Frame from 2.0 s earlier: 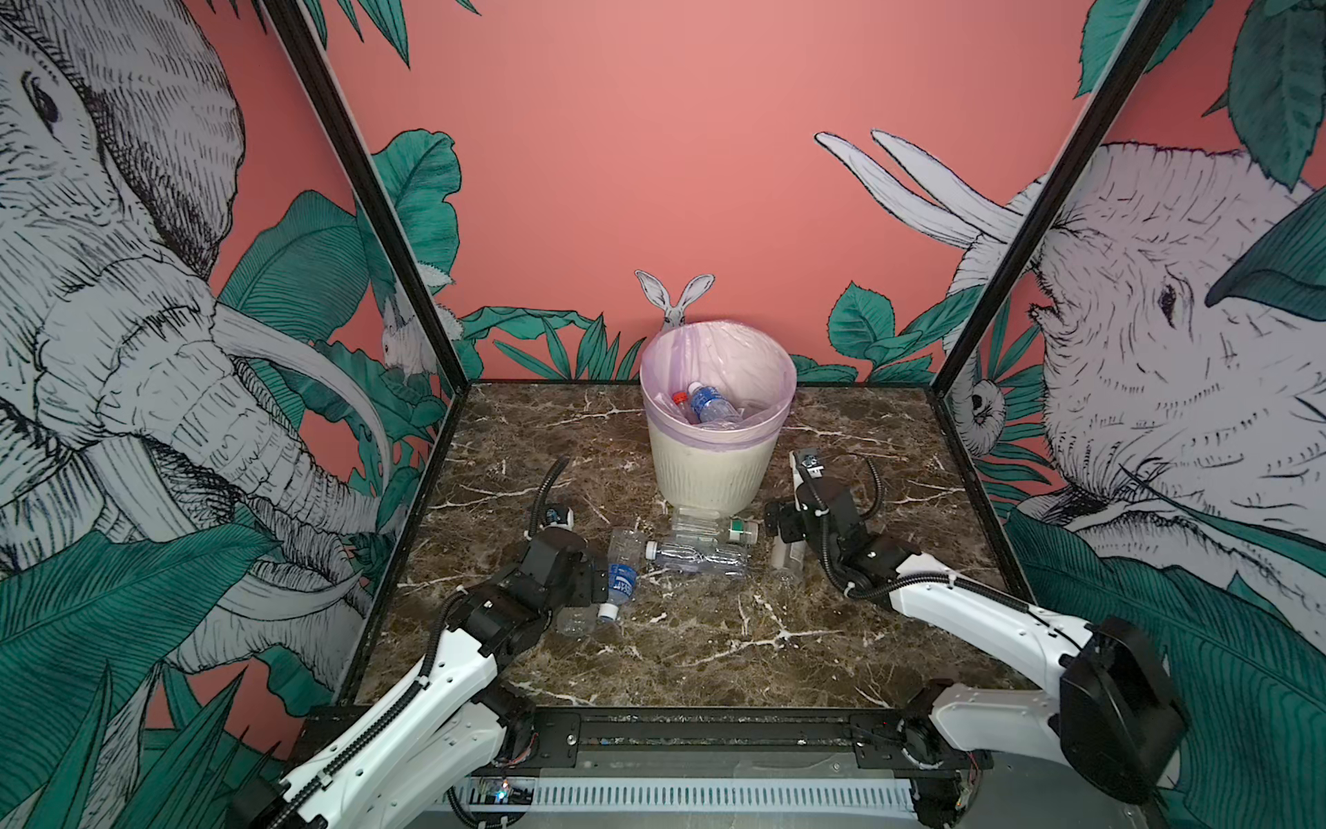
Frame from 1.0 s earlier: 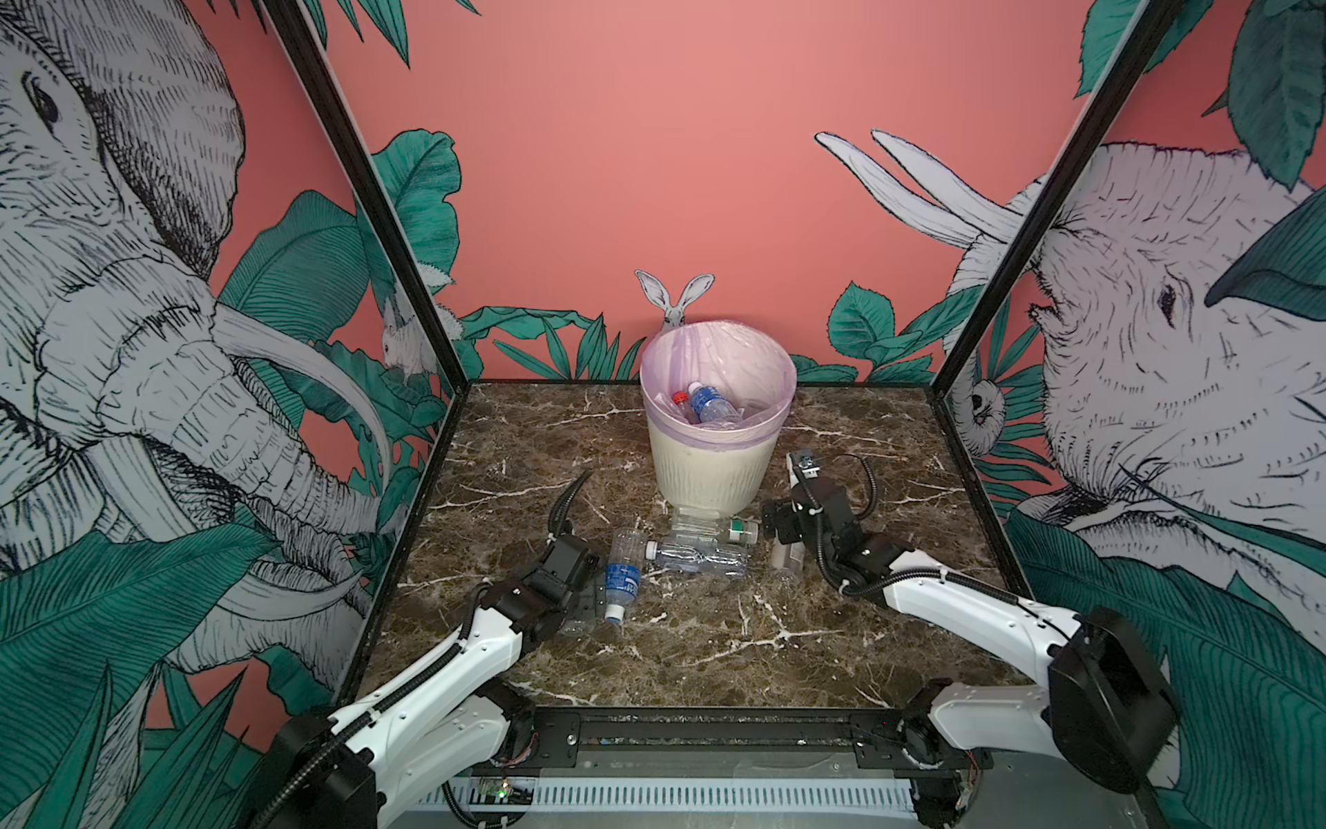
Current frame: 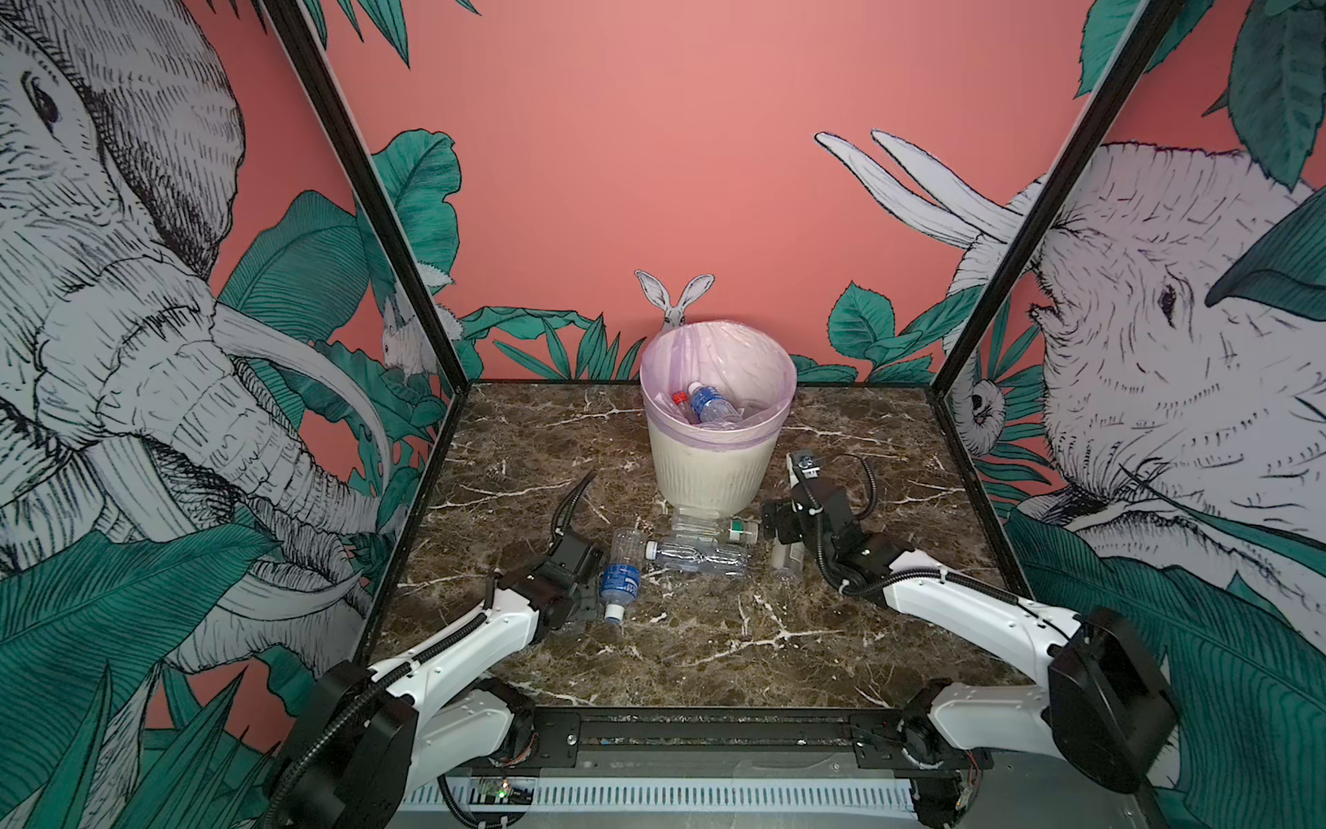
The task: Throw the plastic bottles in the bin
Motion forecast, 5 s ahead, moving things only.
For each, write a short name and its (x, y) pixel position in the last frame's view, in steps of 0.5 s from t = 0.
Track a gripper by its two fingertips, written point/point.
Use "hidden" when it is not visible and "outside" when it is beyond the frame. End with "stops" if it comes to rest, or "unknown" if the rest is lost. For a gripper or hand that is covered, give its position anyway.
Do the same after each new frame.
blue-label water bottle: (578, 595) (577, 577) (585, 559) (599, 533) (656, 393) (698, 335) (712, 380) (721, 406) stops
robot's left gripper: (554, 598)/(587, 594) (558, 587)/(586, 583) (569, 571)/(598, 572) (587, 554)/(614, 560) (631, 424)/(658, 432) (681, 318)/(732, 330) (634, 340)/(691, 356) (598, 425)/(654, 440) (586, 489)/(638, 501) (581, 511)/(631, 522) (583, 515)/(633, 526)
robot's right gripper: (763, 497)/(813, 487) (762, 499)/(811, 489) (761, 499)/(809, 489) (760, 500)/(807, 490) (757, 501)/(803, 491) (757, 498)/(804, 488) (759, 497)/(808, 487) (765, 496)/(813, 489) (779, 528)/(827, 524) (774, 541)/(820, 540) (769, 541)/(813, 540)

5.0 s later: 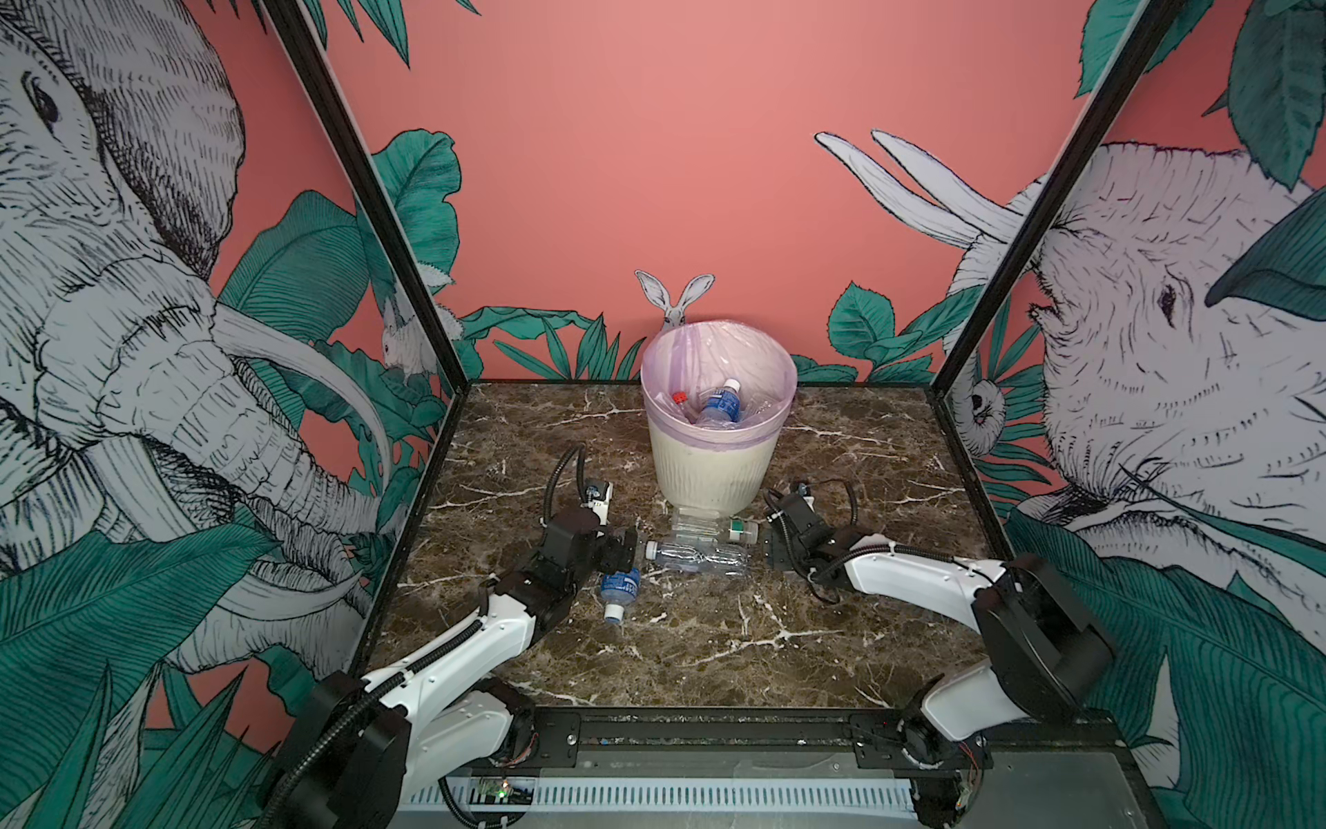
yellow-label bottle: (787, 549) (787, 549) (787, 549) (792, 541) (802, 533) (790, 469) (719, 396) (694, 393) (694, 403) stops
robot's right gripper: (770, 540)/(813, 540) (767, 547)/(806, 545) (770, 552)/(798, 549) (779, 561)/(807, 557) (790, 552)/(820, 546) (784, 480)/(818, 471) (716, 327)/(777, 314) (767, 342)/(835, 328) (786, 439)/(844, 428) (787, 484)/(840, 478) (784, 486)/(836, 481)

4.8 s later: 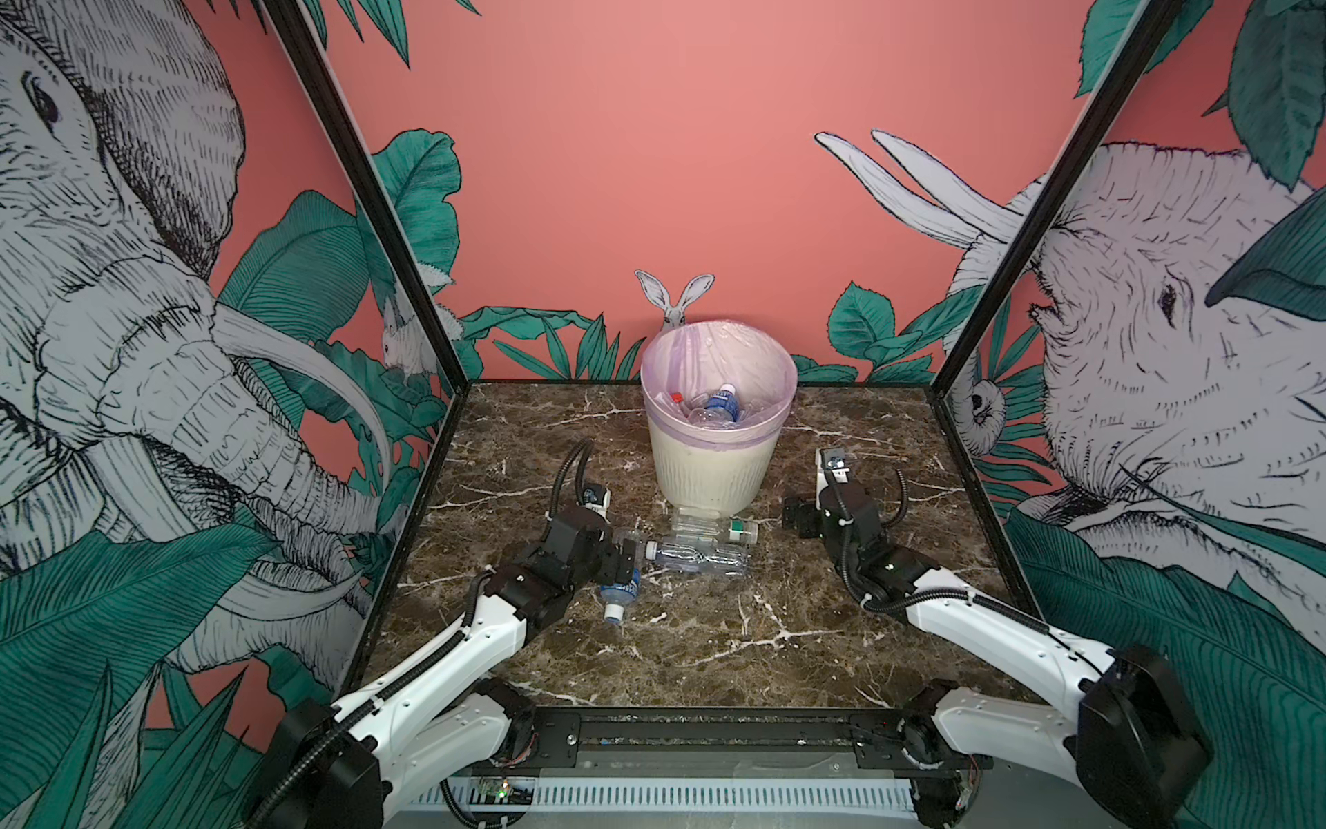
blue-label water bottle: (622, 574) (622, 574) (622, 574) (621, 574) (618, 573) (614, 568) (612, 562) (635, 476) (689, 412) stops
robot's left gripper: (581, 533)/(632, 542) (591, 549)/(640, 558) (592, 558)/(641, 568) (597, 564)/(641, 573) (602, 566)/(637, 573) (603, 558)/(633, 564) (603, 554)/(632, 562) (617, 499)/(647, 508) (695, 283)/(753, 303) (648, 319)/(707, 338) (599, 392)/(656, 403)
robot's right gripper: (785, 485)/(837, 480) (783, 487)/(835, 482) (782, 484)/(834, 480) (782, 484)/(834, 480) (782, 484)/(834, 480) (781, 485)/(833, 480) (780, 485)/(832, 480) (779, 485)/(831, 480) (777, 484)/(828, 478) (768, 485)/(818, 477) (714, 513)/(756, 486)

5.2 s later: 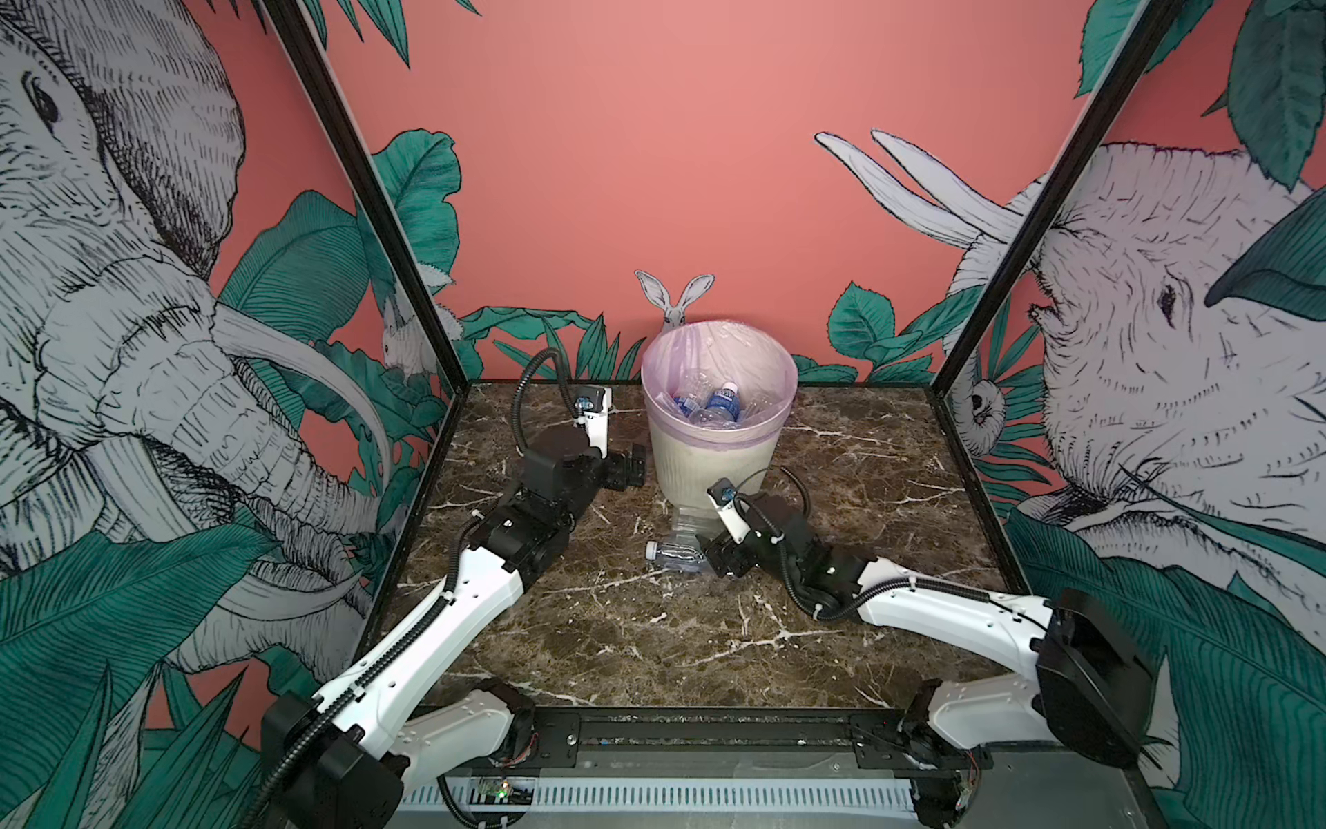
clear bottle with white cap: (700, 555) (700, 555) (700, 555) (700, 555) (696, 558) (686, 562) (680, 566) (682, 568) (718, 569) (775, 543) (804, 478)
robot's left gripper: (587, 421)/(644, 430) (595, 486)/(644, 491) (600, 493)/(647, 494) (602, 498)/(646, 497) (603, 499)/(647, 497) (604, 500)/(646, 497) (603, 500)/(646, 497) (605, 500)/(647, 497) (611, 501)/(652, 499) stops
robot's right gripper: (697, 534)/(734, 500) (684, 558)/(714, 520) (686, 572)/(714, 533) (683, 576)/(712, 540) (679, 584)/(706, 547) (672, 582)/(698, 544) (671, 583)/(694, 549) (676, 580)/(691, 558) (713, 584)/(731, 564) (767, 559)/(792, 546) (798, 508)/(828, 498)

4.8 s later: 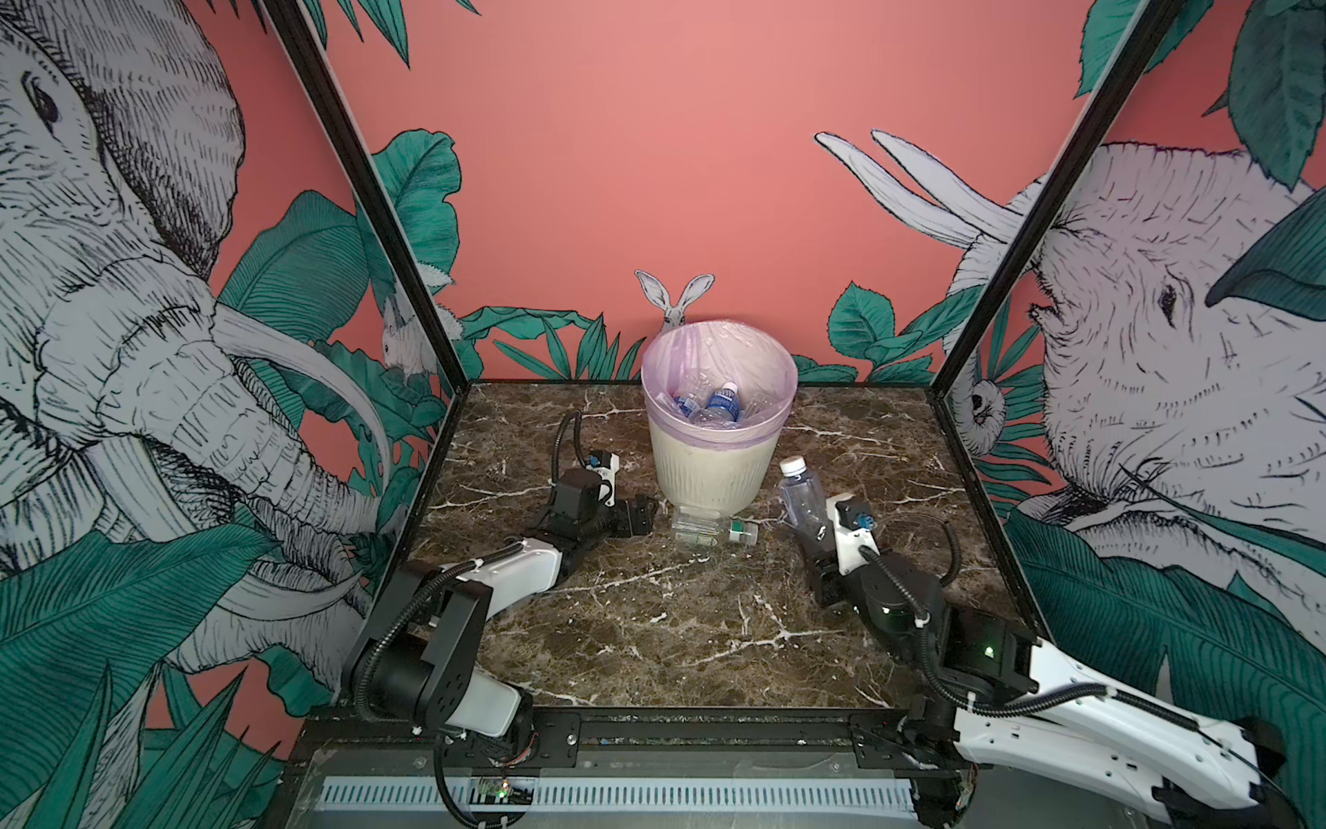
clear bottle with white cap: (810, 514) (788, 429) (750, 406) (728, 397) stops
robot's right gripper: (794, 531)/(822, 520) (769, 396)/(803, 386) (717, 330)/(777, 314) (764, 374)/(826, 356) (752, 488)/(800, 464) (731, 532)/(769, 509) (717, 541)/(753, 519) (701, 564)/(733, 538) (695, 567)/(728, 536) (712, 547)/(749, 522) (691, 562)/(722, 533)

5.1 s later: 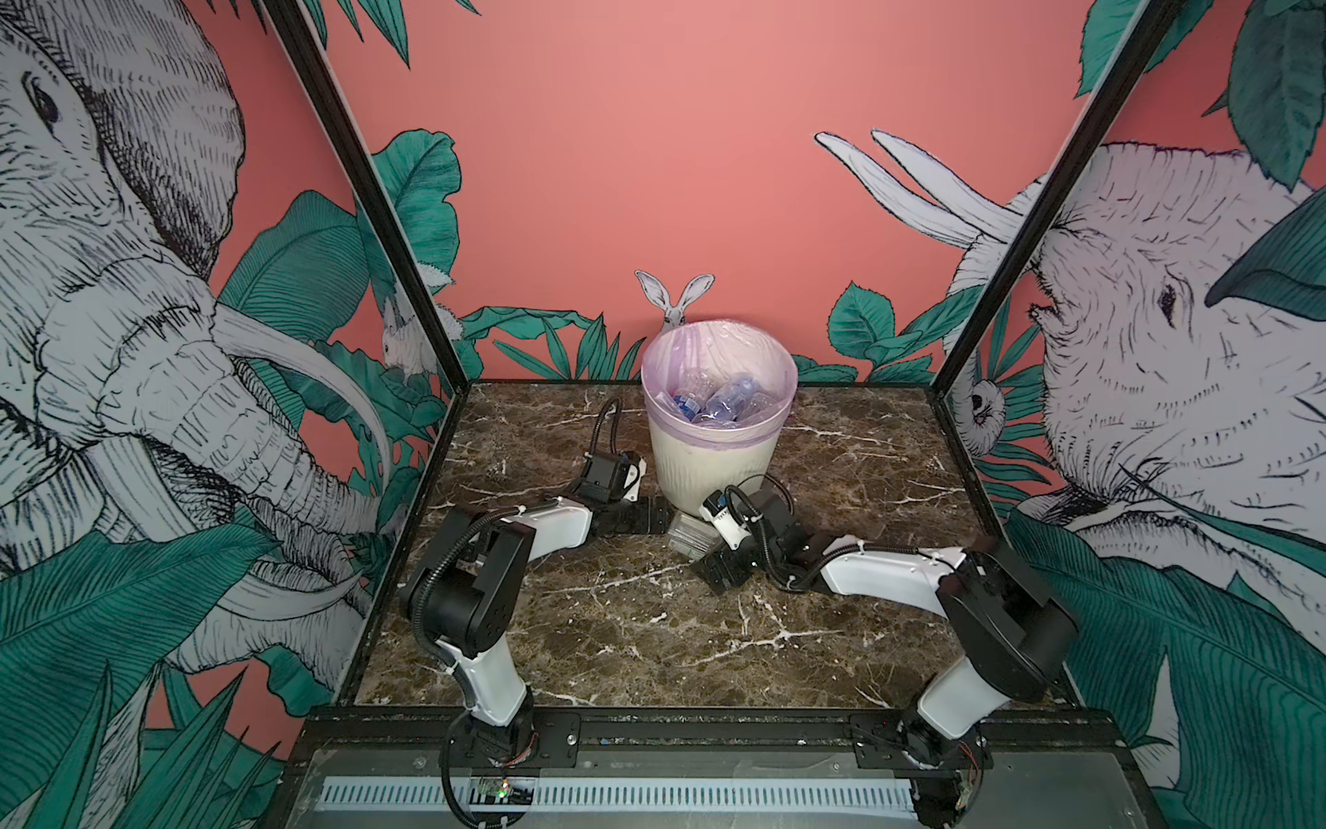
clear green-label bottle: (706, 543) (702, 553) (699, 555) (704, 563) (732, 564) (787, 544) (785, 449) (742, 375) (722, 361) stops
robot's left gripper: (636, 516)/(674, 514) (639, 515)/(676, 514) (637, 515)/(675, 513) (630, 518)/(667, 515) (627, 509)/(665, 507) (627, 503)/(665, 502) (627, 499)/(664, 499) (625, 494)/(663, 494) (623, 491)/(661, 491) (608, 487)/(652, 489) (583, 485)/(630, 486)
robot's right gripper: (691, 568)/(721, 538) (685, 585)/(715, 552) (674, 571)/(703, 540) (686, 568)/(698, 555) (714, 576)/(727, 561) (779, 550)/(798, 539) (789, 481)/(812, 471) (710, 324)/(771, 304) (754, 336)/(821, 316) (805, 404)/(866, 394) (857, 448)/(914, 454)

